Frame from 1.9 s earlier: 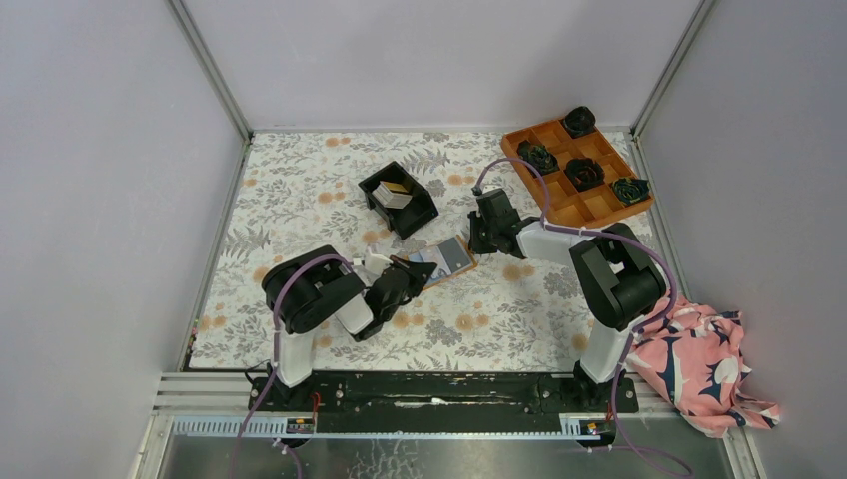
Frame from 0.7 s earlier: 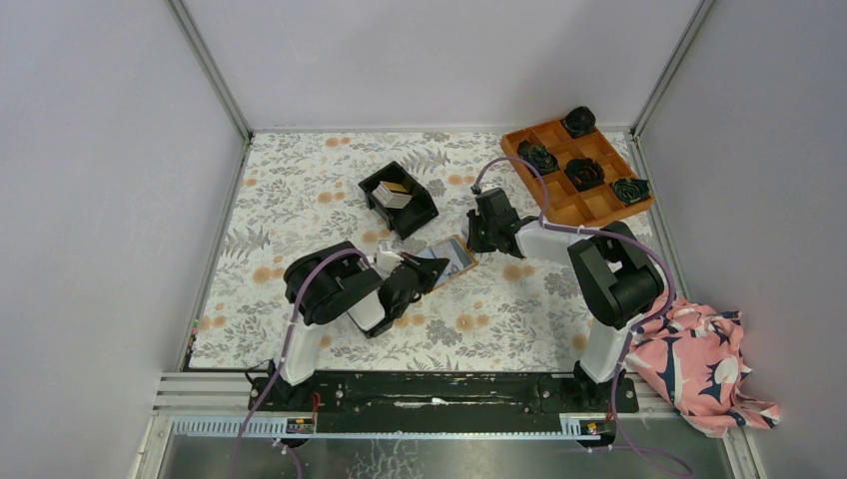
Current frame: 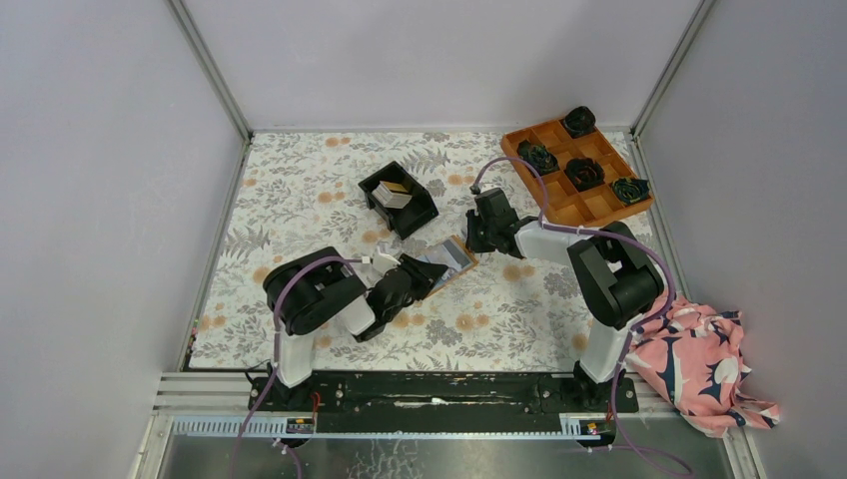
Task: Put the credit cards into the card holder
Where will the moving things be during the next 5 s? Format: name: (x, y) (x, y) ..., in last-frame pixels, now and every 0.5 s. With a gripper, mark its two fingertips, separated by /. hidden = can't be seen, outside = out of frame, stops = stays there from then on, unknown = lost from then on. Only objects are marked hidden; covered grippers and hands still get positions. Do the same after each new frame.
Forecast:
robot's right gripper: (467, 246)/(470, 245) (467, 248)/(471, 247) (469, 251)/(473, 251) (455, 243)/(459, 242) (434, 258)/(436, 258) (424, 262)/(426, 262) stops

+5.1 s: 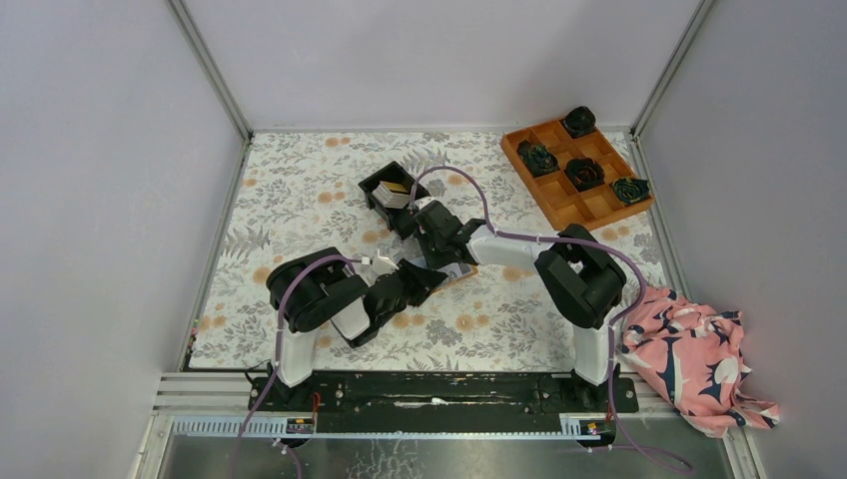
robot's right gripper: (428, 265)/(431, 263) (434, 265)/(436, 264) (441, 269)/(443, 268) (445, 271)/(448, 269) (464, 261)/(465, 260) (472, 268)/(472, 268) (479, 273)/(479, 273) (479, 274)/(479, 274) (478, 275)/(478, 275) (482, 273)/(482, 273) (485, 272)/(485, 272)

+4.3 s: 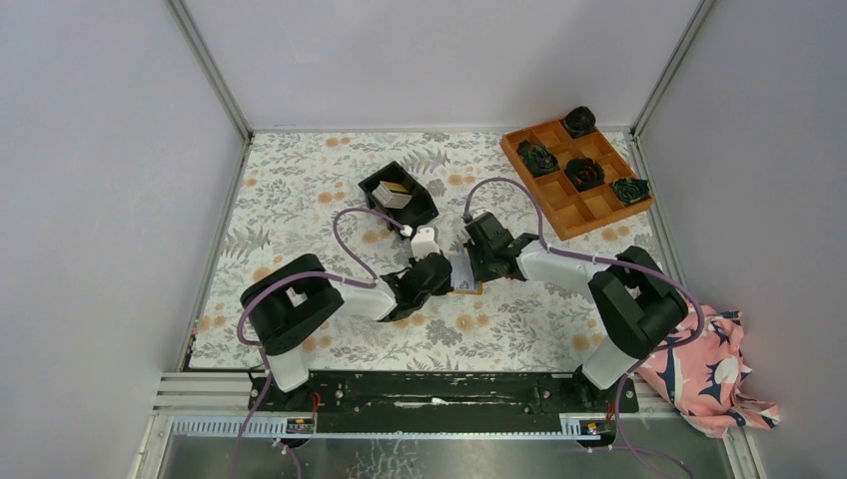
robot's left gripper: (449, 275)/(449, 275) (449, 273)/(449, 273) (452, 267)/(452, 267) (440, 267)/(441, 267) (444, 267)/(445, 267) (446, 267)/(448, 267) (422, 240)/(442, 237) (361, 224)/(384, 213) (354, 227)/(374, 215) (357, 229)/(375, 216) (363, 224)/(381, 212)
robot's right gripper: (479, 274)/(479, 274) (485, 272)/(485, 272) (486, 272)/(486, 272) (484, 271)/(484, 271) (484, 271)/(484, 271) (484, 271)/(484, 271) (473, 256)/(482, 253) (419, 190)/(434, 183) (387, 188)/(398, 181) (380, 192)/(391, 185) (379, 189)/(386, 185)

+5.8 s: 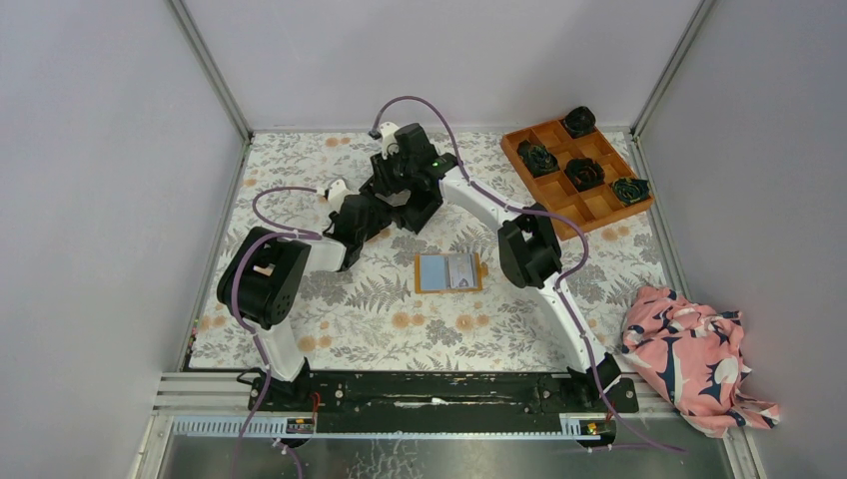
gold credit card: hidden hidden hidden hidden hidden (395, 190) (396, 188) (410, 189) (425, 214) (436, 259) (434, 262)
robot's left gripper: (366, 223)/(384, 211) (365, 223)/(384, 211) (365, 224)/(384, 211) (364, 224)/(383, 211) (364, 223)/(383, 211) (364, 223)/(383, 211) (362, 220)/(382, 207) (358, 203)/(377, 190) (386, 204)/(403, 202) (418, 240)/(424, 245) (429, 262)/(431, 266)
robot's right gripper: (373, 191)/(380, 186) (374, 192)/(381, 188) (378, 190)/(381, 187) (378, 189)/(380, 187) (379, 187)/(381, 186) (379, 188)/(381, 187) (395, 183)/(396, 183) (407, 166)/(407, 166) (430, 194)/(430, 194) (442, 249)/(442, 249) (438, 244)/(438, 244)

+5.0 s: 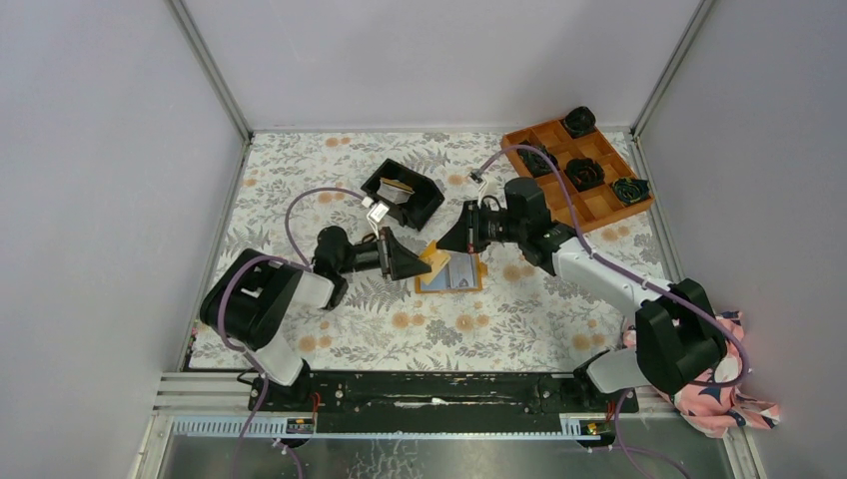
gold credit card: (434, 262) (433, 264) (432, 260) (436, 256) (440, 252) (444, 253) (452, 267) stops
robot's left gripper: (429, 262)/(431, 265) (433, 263)/(433, 263) (429, 256)/(429, 256) (436, 248)/(436, 248) (441, 245)/(441, 245) (413, 252)/(415, 249) (413, 259)/(413, 259) (419, 265)/(419, 265) stops
robot's right gripper: (438, 244)/(438, 244) (440, 245)/(440, 245) (448, 247)/(454, 247) (446, 248)/(450, 248) (444, 243)/(444, 243) (448, 244)/(448, 244) (455, 266)/(455, 266) stops

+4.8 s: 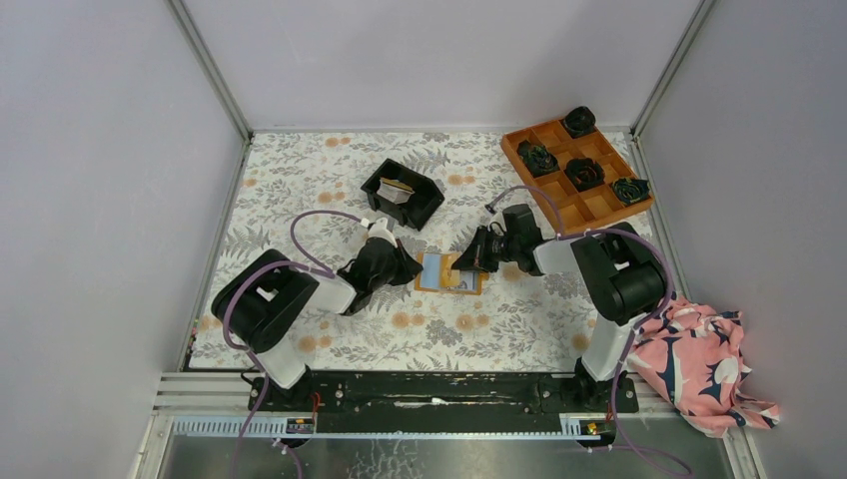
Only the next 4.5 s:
gold credit card: (450, 273) (447, 274) (444, 274) (441, 275) (441, 276) (441, 277) (433, 278) (432, 279) (429, 283) (429, 286)
robot's left gripper: (423, 267)/(423, 267) (421, 268)/(421, 268) (420, 269)/(420, 269) (420, 270)/(420, 270) (419, 272)/(419, 272) (416, 276)/(416, 276) (418, 276)/(418, 276) (419, 280)/(419, 280) (419, 287)/(419, 287) (406, 295)/(413, 291)
robot's right gripper: (453, 266)/(453, 266) (450, 269)/(450, 269) (448, 271)/(448, 271) (436, 270)/(442, 272) (438, 271)/(449, 273) (439, 274)/(450, 274) (433, 276)/(445, 277) (434, 275)/(443, 276) (442, 276)/(442, 276) (441, 279)/(441, 279)

